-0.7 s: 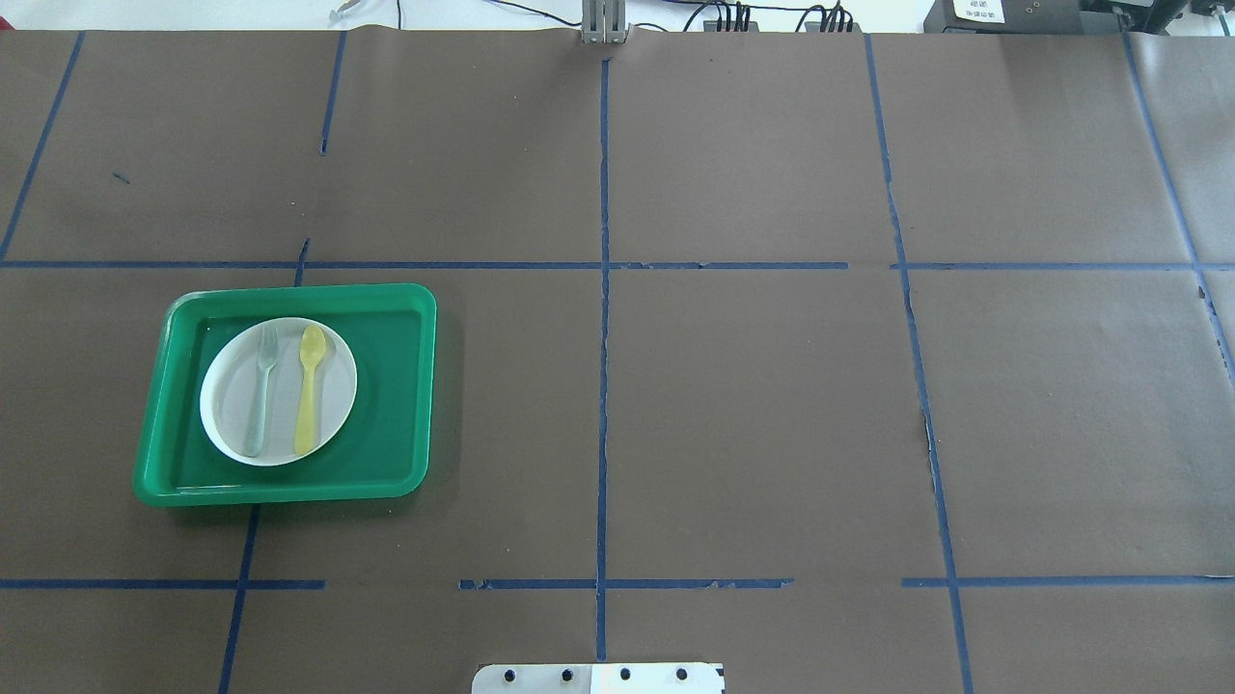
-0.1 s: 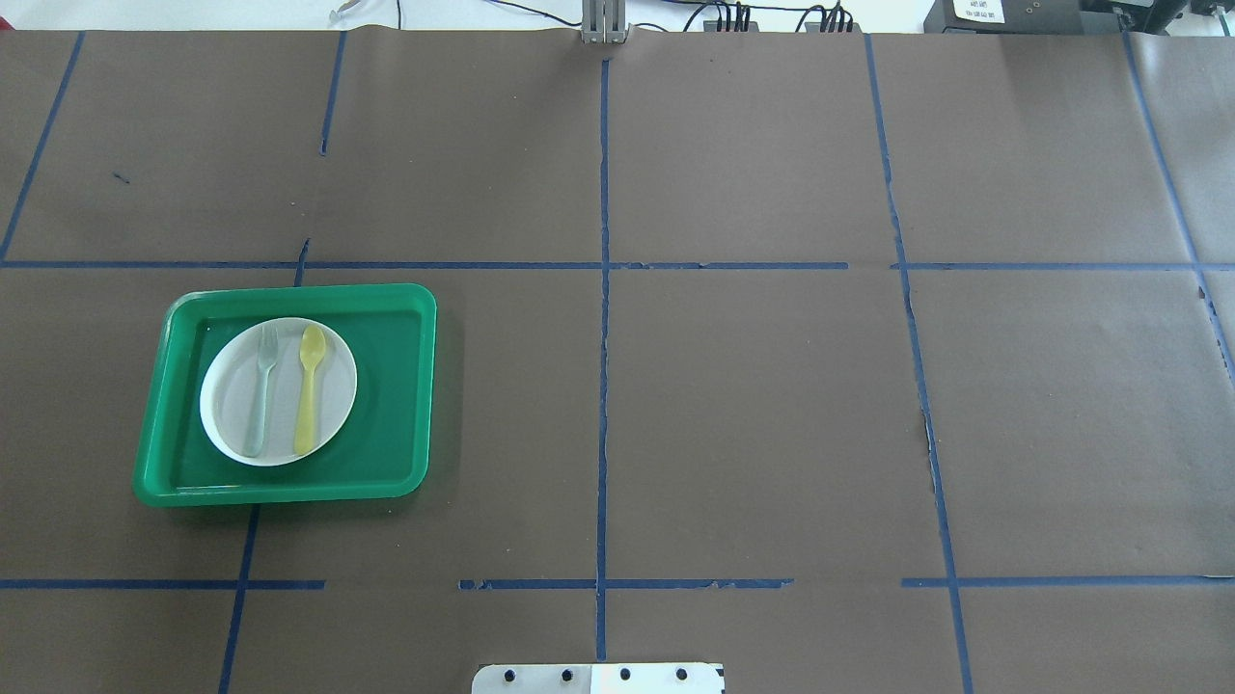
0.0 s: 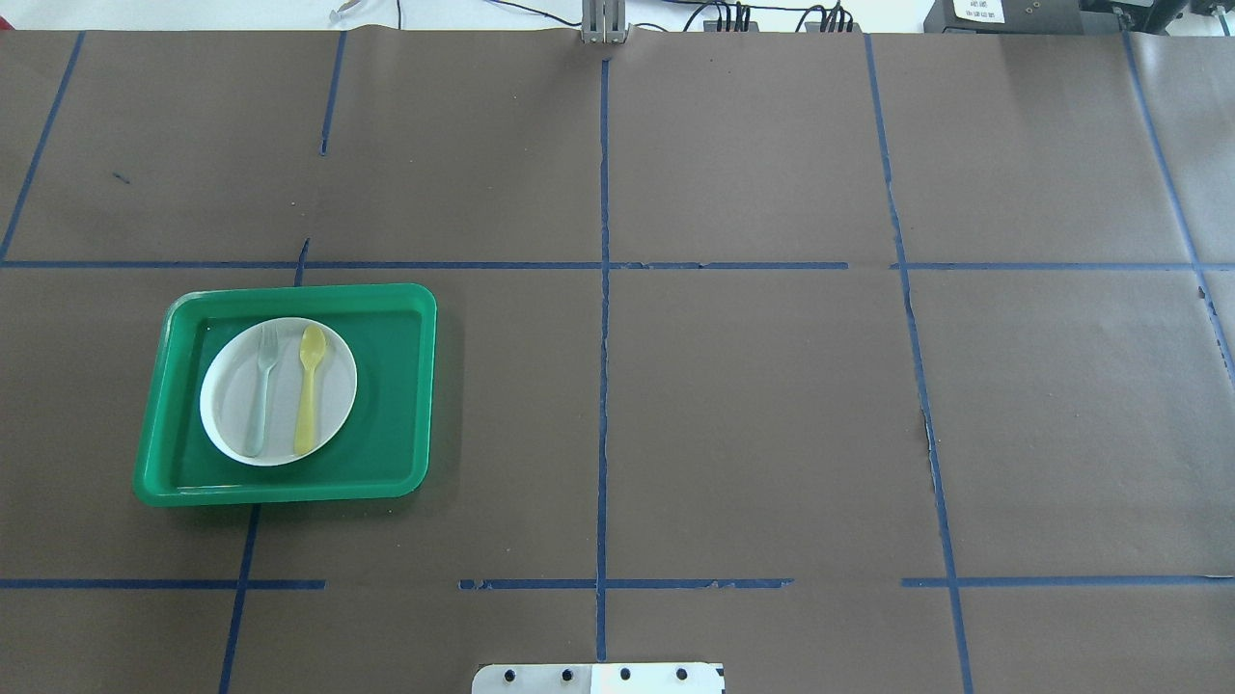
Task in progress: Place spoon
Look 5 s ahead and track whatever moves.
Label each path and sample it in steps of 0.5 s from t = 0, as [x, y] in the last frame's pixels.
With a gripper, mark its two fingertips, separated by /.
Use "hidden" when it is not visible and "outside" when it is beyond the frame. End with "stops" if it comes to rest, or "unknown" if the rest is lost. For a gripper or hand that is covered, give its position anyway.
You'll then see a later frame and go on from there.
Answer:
yellow plastic spoon: [309, 386] [309, 386] [309, 386] [309, 386] [309, 386] [310, 386] [309, 384] [321, 375] [355, 372] [390, 380] [390, 380]
robot's left gripper: outside outside [153, 307]/[225, 310] [253, 351]/[312, 350] [288, 373]/[336, 371] [293, 379]/[327, 378] [304, 380]/[315, 379] [305, 370]/[316, 370] [361, 362]/[372, 361] [354, 357]/[397, 352] [244, 312]/[319, 315]

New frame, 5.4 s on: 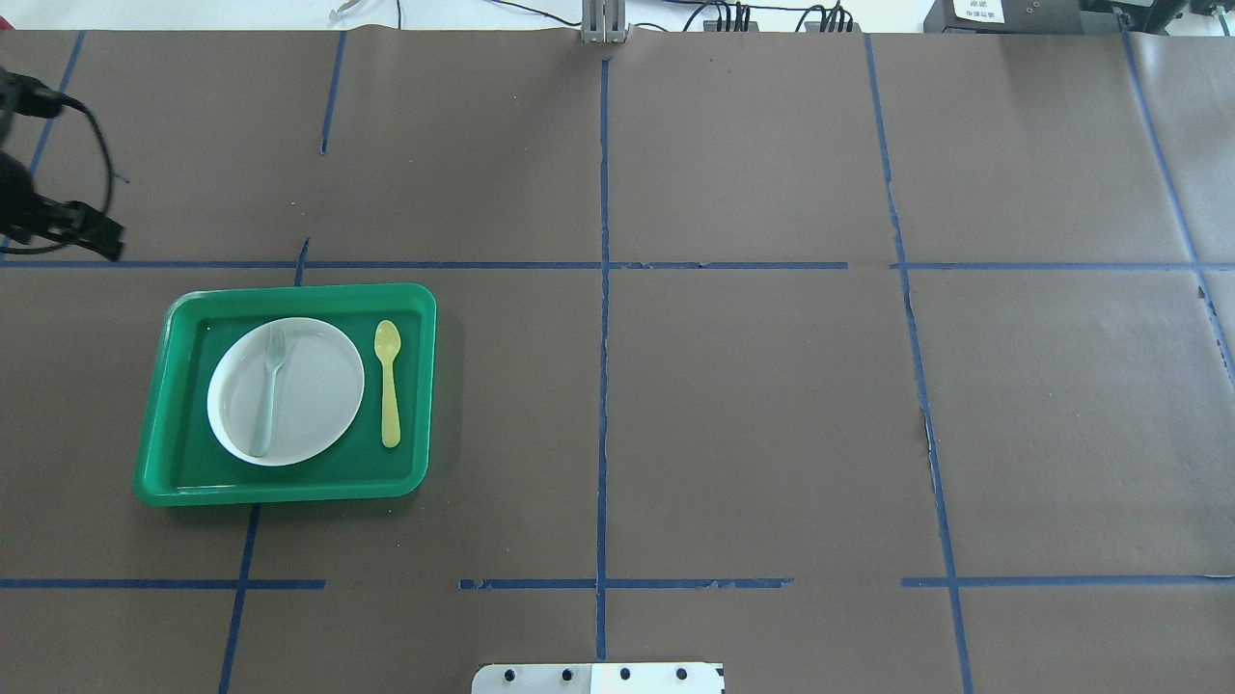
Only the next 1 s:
robot's left gripper: [34, 240]/[118, 255] outside outside

